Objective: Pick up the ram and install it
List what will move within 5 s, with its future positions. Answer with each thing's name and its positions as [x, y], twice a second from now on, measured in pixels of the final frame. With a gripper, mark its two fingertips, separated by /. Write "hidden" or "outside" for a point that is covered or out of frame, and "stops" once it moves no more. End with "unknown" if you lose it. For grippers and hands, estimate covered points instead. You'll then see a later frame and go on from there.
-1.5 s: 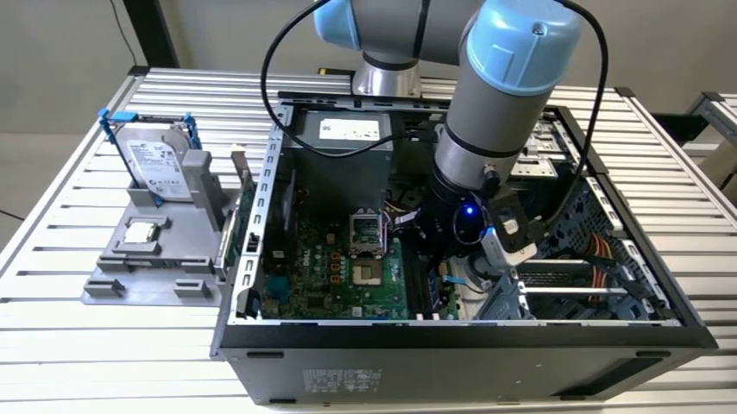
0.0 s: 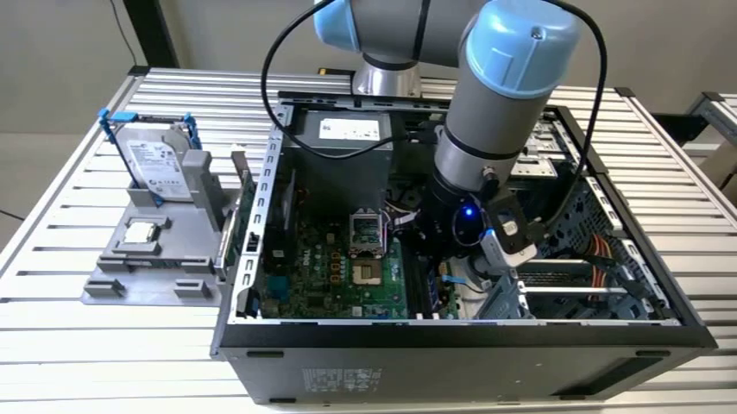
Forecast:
gripper: [429, 269]/[429, 269] [429, 269]/[429, 269] [462, 265]/[400, 262] [462, 265]/[400, 261] [465, 259]/[401, 256] [467, 254]/[402, 250] [469, 250]/[403, 246] [453, 252]/[417, 250] [434, 254]/[434, 254] stops

